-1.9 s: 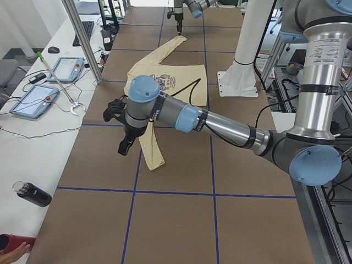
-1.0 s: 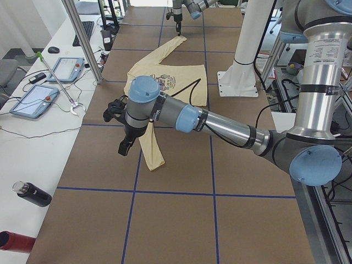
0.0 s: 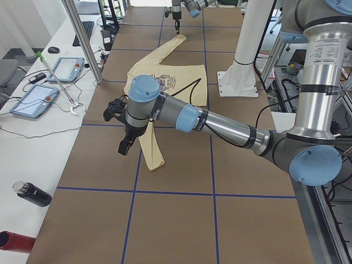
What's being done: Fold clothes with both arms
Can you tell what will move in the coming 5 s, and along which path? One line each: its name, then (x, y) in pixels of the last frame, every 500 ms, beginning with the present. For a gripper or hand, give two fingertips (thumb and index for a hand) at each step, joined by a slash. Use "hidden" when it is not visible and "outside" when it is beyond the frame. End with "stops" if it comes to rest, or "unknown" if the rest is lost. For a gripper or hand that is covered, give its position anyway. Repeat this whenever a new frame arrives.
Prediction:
human hand on the left: outside outside outside outside outside outside outside (13, 45)/(12, 49) (17, 46)/(16, 49) (24, 46)/(22, 50) (30, 47)/(28, 51)
robot's left gripper: (125, 153)/(136, 136) (124, 152)/(136, 136) (126, 153)/(138, 137) (127, 150)/(139, 134) (128, 149)/(141, 133) (128, 146)/(140, 131) (135, 142)/(146, 127) (144, 150)/(152, 136) (139, 173)/(147, 160) (141, 176)/(145, 167) (144, 173)/(148, 165)
robot's right gripper: (178, 34)/(178, 34) (168, 35)/(168, 35) (152, 39)/(152, 39) (138, 51)/(138, 51) (138, 69)/(138, 69) (141, 79)/(142, 79) (138, 83)/(141, 80) (148, 62)/(152, 58) (157, 40)/(160, 37) (161, 37)/(164, 33) (161, 37)/(165, 33)

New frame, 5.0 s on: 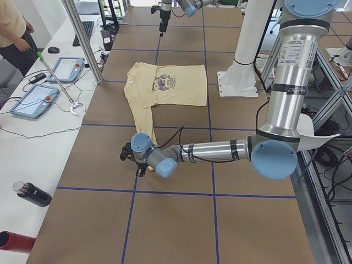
yellow long-sleeved shirt: (162, 95) (162, 95) (162, 95) (162, 95) (162, 95) (162, 92) (162, 89) (163, 87) stops
reacher stick with green handle: (60, 84) (60, 84) (60, 84) (60, 84) (60, 84) (46, 54) (30, 21) (23, 15) (18, 18) (16, 18) (20, 13)
human hand on the left: (30, 47)/(28, 51) (32, 48)/(30, 52) (32, 52)/(30, 56) (31, 56)/(31, 60) (37, 55)/(38, 62) (38, 45)/(39, 52) (37, 35)/(38, 40) (31, 27)/(32, 33) (23, 21)/(24, 26) (19, 14)/(20, 19) (22, 6)/(23, 11)
human hand on the right: (30, 30)/(32, 32) (30, 30)/(33, 32) (31, 29)/(34, 32) (32, 29)/(35, 32) (35, 30)/(38, 33) (43, 26)/(46, 29) (50, 21)/(53, 25) (41, 15)/(43, 18) (25, 7)/(28, 11) (15, 2)/(18, 5) outside
robot's left gripper: (145, 173)/(148, 165) (147, 172)/(151, 164) (149, 171)/(152, 164) (150, 171)/(152, 166) (151, 158)/(151, 158) (147, 112)/(147, 112) (149, 73)/(149, 72) (151, 56)/(151, 56) (147, 50)/(147, 50) (144, 51)/(144, 51) (145, 54)/(144, 51)
robot's right gripper: (161, 37)/(165, 33) (162, 37)/(165, 33) (162, 37)/(165, 33) (162, 37)/(165, 33) (162, 36)/(165, 32) (165, 33)/(168, 29) (167, 31)/(169, 26) (166, 29)/(168, 24) stops

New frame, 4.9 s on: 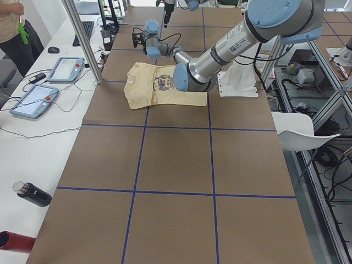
robot's left gripper: (145, 53)/(144, 51) (147, 56)/(146, 47) (155, 68)/(154, 58) (155, 83)/(156, 73) (155, 85)/(156, 76) (155, 85)/(156, 76) (156, 86)/(156, 76) (156, 86)/(156, 76) (156, 86)/(156, 77) (156, 87)/(156, 77) (173, 97)/(171, 87)
robot's right gripper: (165, 28)/(168, 23) (165, 30)/(168, 25) (172, 49)/(177, 45) (191, 61)/(196, 58) (195, 66)/(202, 62) (197, 67)/(203, 63) (198, 67)/(204, 64) (199, 68)/(204, 64) (201, 67)/(203, 65) (203, 63)/(203, 63) (204, 60)/(204, 60)

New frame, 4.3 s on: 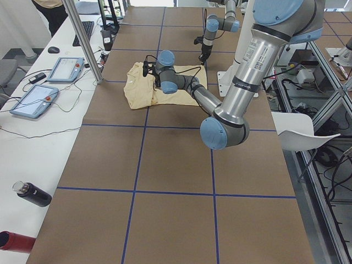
robot's left gripper: (155, 87)/(156, 77) (164, 92)/(163, 82) (197, 104)/(194, 96) (210, 106)/(207, 100) (209, 105)/(207, 99) (208, 107)/(206, 101) (208, 106)/(206, 101) (207, 106)/(205, 102) (204, 100)/(204, 100) (214, 92)/(214, 91) (219, 84)/(219, 84)
robot's right gripper: (203, 64)/(203, 64) (204, 61)/(204, 61) (205, 59)/(205, 59) (205, 59)/(205, 59) (205, 59)/(205, 59) (205, 59)/(205, 59) (205, 60)/(205, 60) (205, 60)/(205, 60) (206, 60)/(206, 60) (209, 59)/(209, 59) (211, 53)/(211, 53)

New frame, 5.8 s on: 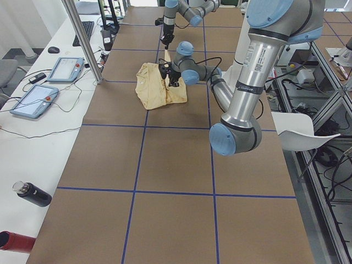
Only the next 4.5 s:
robot's left gripper: (171, 86)/(171, 86) (157, 92)/(157, 92) (146, 98)/(146, 98) (139, 102)/(139, 102) (136, 105)/(135, 104) (135, 106)/(135, 103) (133, 99)/(132, 94) (137, 95)/(136, 89) stops
robot's right gripper: (167, 50)/(167, 50) (148, 46)/(148, 46) (138, 52)/(138, 52) (138, 59)/(138, 59) (139, 61)/(139, 61) (136, 62)/(140, 59) (137, 57)/(145, 53) (155, 52)/(164, 51) (164, 62)/(173, 61) (168, 65)/(177, 64)

